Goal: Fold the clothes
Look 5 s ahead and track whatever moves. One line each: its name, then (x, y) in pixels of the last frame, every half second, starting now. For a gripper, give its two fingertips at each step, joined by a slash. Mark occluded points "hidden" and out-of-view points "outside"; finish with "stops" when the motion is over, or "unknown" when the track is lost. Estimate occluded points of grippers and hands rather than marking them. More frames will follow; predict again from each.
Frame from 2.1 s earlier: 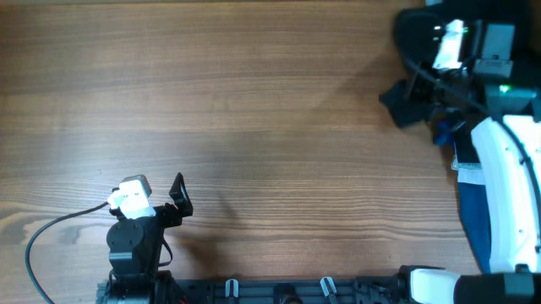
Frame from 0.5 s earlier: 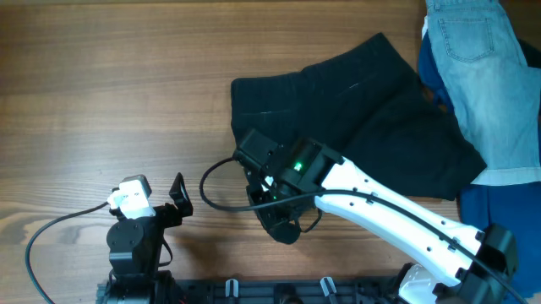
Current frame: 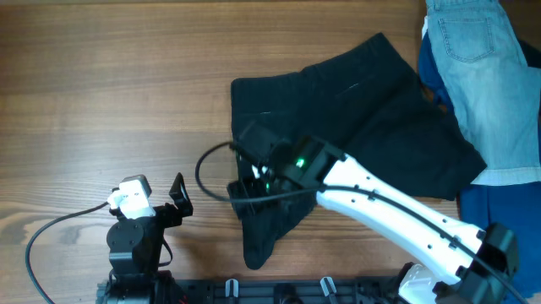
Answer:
black shorts: (339, 141) (339, 141) (339, 141) (339, 141) (339, 141) (339, 141) (339, 141) (339, 141) (339, 141) (338, 139) (324, 122)
robot's left gripper: (136, 184)/(178, 176) (168, 181)/(202, 178) (163, 168)/(198, 164) (187, 127)/(209, 125) (211, 125)/(236, 124) (243, 96)/(243, 96) (215, 57)/(215, 57) (233, 73)/(233, 73) (229, 93)/(249, 93) (247, 98)/(247, 98) (247, 74)/(247, 74)
robot's right gripper: (236, 206)/(277, 190) (271, 144)/(306, 140) (273, 148)/(309, 142) (285, 132)/(325, 127) (322, 107)/(367, 106) (328, 100)/(361, 97) (329, 102)/(362, 99) (328, 106)/(364, 103) (324, 109)/(369, 105) (324, 109)/(369, 105) (335, 109)/(360, 106)

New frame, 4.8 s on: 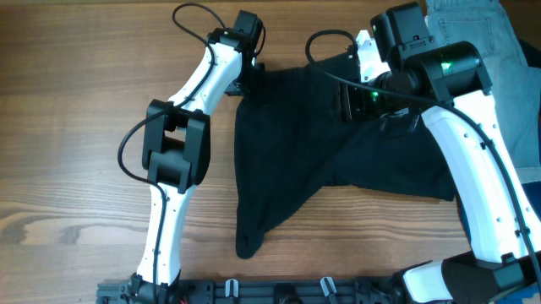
black shorts: (336, 137) (304, 100) (277, 98) (251, 97) (245, 96) stops
robot's left gripper: (250, 91)/(250, 91) (233, 28)/(233, 28) (204, 13)/(204, 13) (143, 42)/(176, 29) (141, 41)/(179, 27) (121, 36)/(164, 19) (112, 28)/(158, 8) (124, 32)/(168, 10) (129, 28)/(172, 6) (129, 27)/(172, 6) (129, 32)/(172, 11)
robot's right gripper: (333, 109)/(361, 105) (334, 109)/(361, 106) (333, 110)/(362, 107) (331, 111)/(364, 107) (291, 167)/(321, 157) (309, 148)/(332, 148) (302, 157)/(337, 159) (339, 146)/(340, 146) (333, 137)/(350, 139) (348, 119)/(380, 114) (364, 99)/(365, 99)

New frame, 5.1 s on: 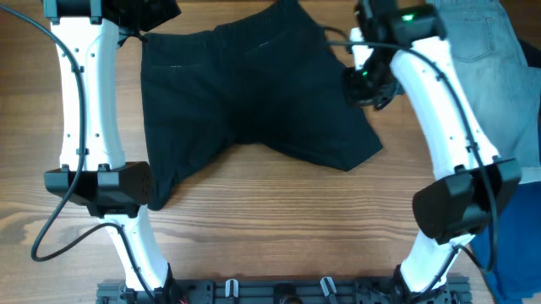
black shorts: (245, 96) (245, 96) (245, 96) (245, 96) (245, 96) (245, 96) (245, 96) (245, 96) (246, 96) (251, 98) (288, 99)
robot's left gripper: (129, 32)/(172, 11) (129, 35)/(173, 14) (129, 36)/(173, 16) (129, 36)/(173, 16) (129, 36)/(173, 16) (131, 34)/(170, 17) (131, 33)/(171, 16) (131, 37)/(171, 20) (131, 37)/(171, 20) (137, 34)/(165, 23) (145, 31)/(158, 26)
robot's right gripper: (358, 104)/(358, 104) (345, 148)/(374, 147) (334, 149)/(369, 149) (352, 149)/(380, 154) (367, 143)/(367, 143) (405, 110)/(405, 110) (379, 89)/(416, 98) (319, 116)/(354, 111) (329, 132)/(347, 130) (337, 131)/(338, 131) (392, 97)/(392, 97)

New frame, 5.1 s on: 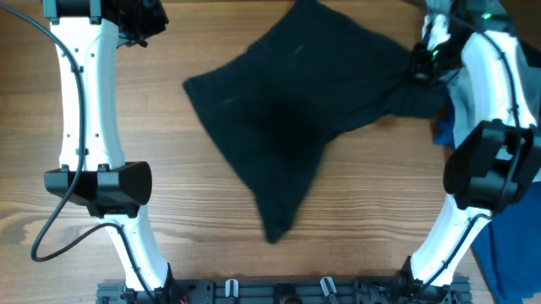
black shorts: (304, 100) (342, 100) (347, 101) (347, 101) (347, 100) (346, 100) (317, 97) (276, 101) stops
robot's left gripper: (149, 31)/(161, 26) (149, 34)/(164, 27) (194, 78)/(213, 72) (226, 123)/(252, 118) (224, 112)/(251, 104) (245, 108)/(245, 108) (206, 99)/(206, 99) (172, 93)/(172, 93) (177, 92)/(177, 92) (177, 90)/(177, 90) (177, 87)/(177, 87)
robot's right gripper: (413, 75)/(414, 75) (425, 43)/(461, 52) (365, 73)/(406, 79) (325, 81)/(364, 83) (328, 85)/(369, 86) (333, 78)/(376, 78) (320, 82)/(362, 81) (288, 115)/(329, 107) (271, 184)/(278, 180) (267, 203)/(269, 202) (240, 241)/(246, 234)

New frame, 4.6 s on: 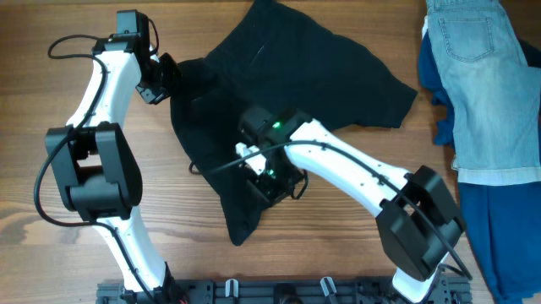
black shorts: (276, 101) (276, 101) (276, 101) (276, 101) (276, 101) (276, 101) (276, 101) (275, 100) (274, 100) (280, 93) (291, 79)
robot's right gripper: (264, 207)/(266, 205) (234, 246)/(246, 231) (217, 246)/(244, 220) (247, 206)/(282, 196) (264, 194)/(300, 187) (240, 228)/(274, 213) (237, 244)/(266, 230) (228, 231)/(254, 218) (243, 221)/(243, 221) (277, 181)/(278, 180) (326, 122)/(327, 122)

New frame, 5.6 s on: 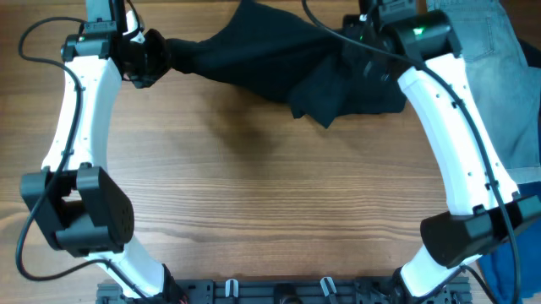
black shorts: (303, 64) (272, 76) (240, 89) (240, 89) (241, 89) (242, 89) (242, 89) (246, 89) (267, 79) (294, 64) (309, 57)
robot's left gripper: (173, 61)/(173, 61) (160, 44)/(160, 44) (152, 45)/(152, 45) (153, 51)/(153, 51) (165, 52)/(165, 52) (167, 53)/(167, 53) (167, 54)/(167, 54) (167, 55)/(167, 55) (167, 55)/(167, 55) (165, 53)/(165, 53) (155, 22)/(156, 22)
robot's right gripper: (367, 27)/(367, 27) outside (291, 90)/(332, 85) (298, 84)/(327, 86) (287, 105)/(310, 106) (286, 82)/(311, 82) (279, 97)/(301, 97) (287, 95)/(287, 95) (327, 40)/(328, 40) (385, 19)/(386, 19) (406, 14)/(406, 14)

